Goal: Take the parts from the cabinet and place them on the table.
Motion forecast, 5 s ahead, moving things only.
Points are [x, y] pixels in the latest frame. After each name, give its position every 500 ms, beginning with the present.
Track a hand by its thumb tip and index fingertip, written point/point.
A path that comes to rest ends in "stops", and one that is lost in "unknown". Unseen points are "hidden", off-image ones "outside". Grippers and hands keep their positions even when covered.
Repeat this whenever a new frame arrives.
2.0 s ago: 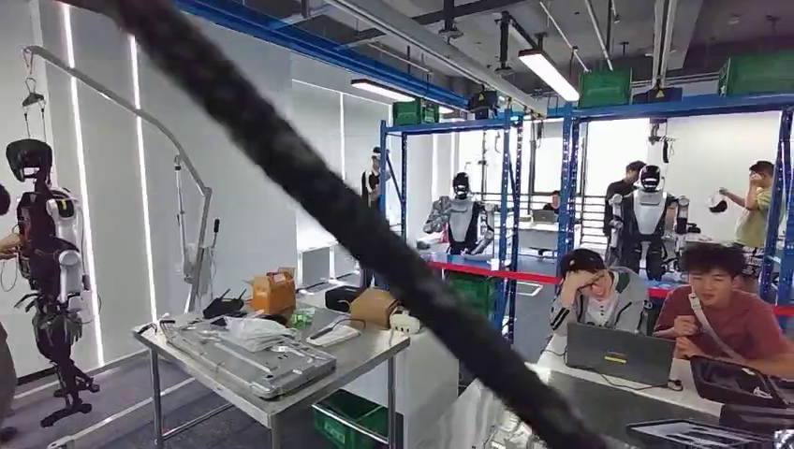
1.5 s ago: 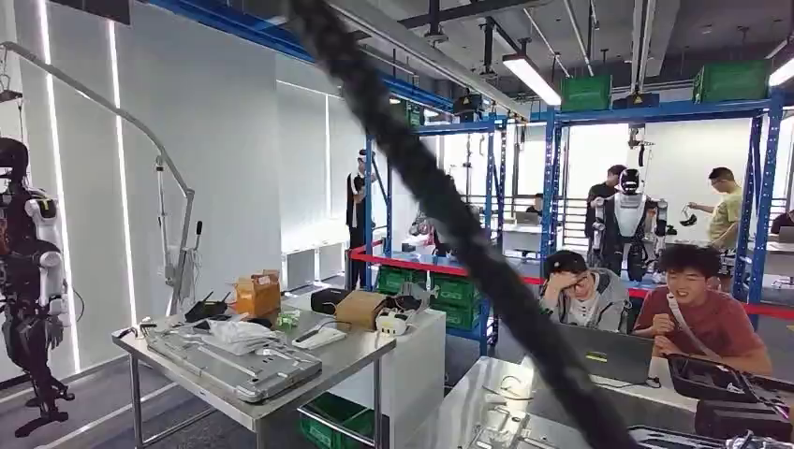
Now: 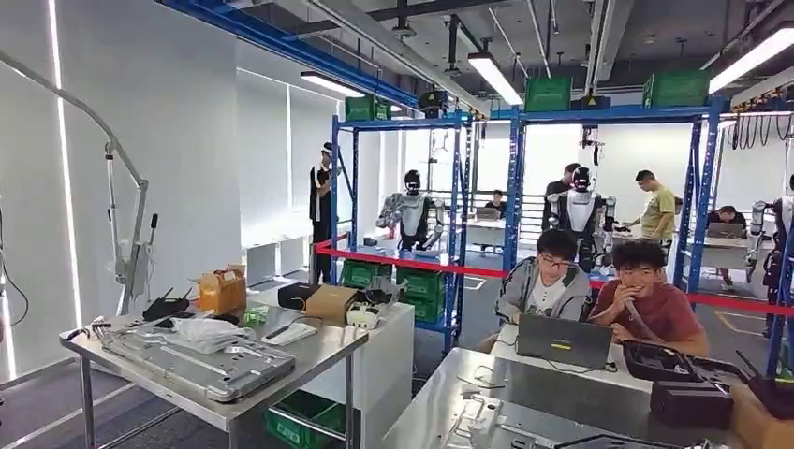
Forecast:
black stamped metal panel: hidden [627, 445] [623, 442] [616, 443] [651, 436] [667, 432] [669, 420] [601, 430] [533, 440] [530, 442] [527, 442]
right robot hand: outside outside outside outside [624, 433]/[648, 430] [660, 425]/[686, 421] [676, 401]/[705, 400] [605, 423]/[630, 421] [533, 445]/[555, 443] outside [546, 442]/[571, 442]

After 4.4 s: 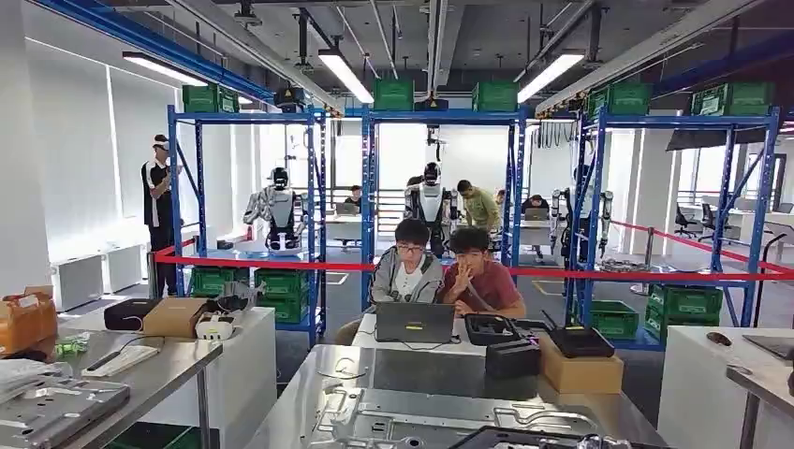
black stamped metal panel: [531, 442] [527, 442] [525, 442] [524, 442] [520, 440] [509, 440] [556, 440] [583, 440] [571, 443] [589, 444] [595, 445]
right robot hand: outside [546, 442]/[571, 442] [544, 441]/[570, 441] [543, 440]/[569, 440] [543, 435]/[571, 434] [531, 434]/[558, 433] [551, 434]/[578, 433] [562, 437]/[589, 434] [553, 435]/[581, 434] [562, 442]/[586, 440] [561, 445]/[586, 444]

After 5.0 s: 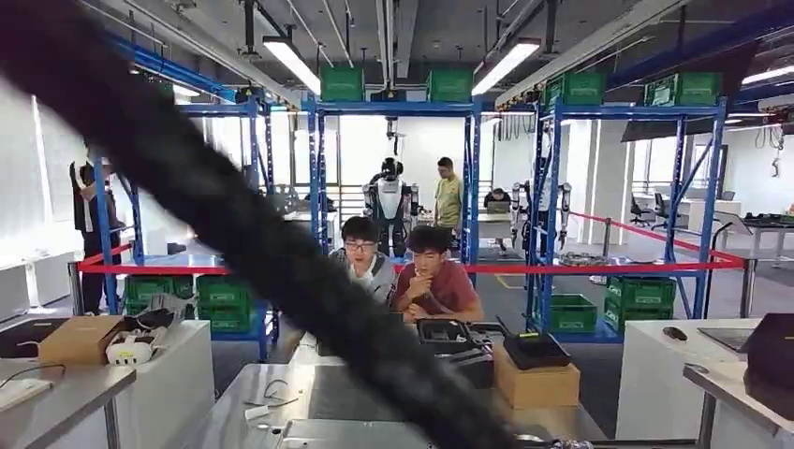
black stamped metal panel: [595, 445] [590, 442] [577, 439] [583, 439] [593, 442] [609, 443] [626, 444] [631, 445] [599, 443] [588, 439] [591, 439]
right robot hand: [561, 445]/[586, 444] [554, 439]/[581, 438] [552, 433]/[581, 432] [552, 433]/[581, 430] [568, 439]/[597, 437] [568, 441]/[595, 440] [568, 444]/[594, 443] [566, 445]/[591, 445] [561, 440]/[589, 438] [562, 433]/[593, 430] [564, 436]/[595, 432]

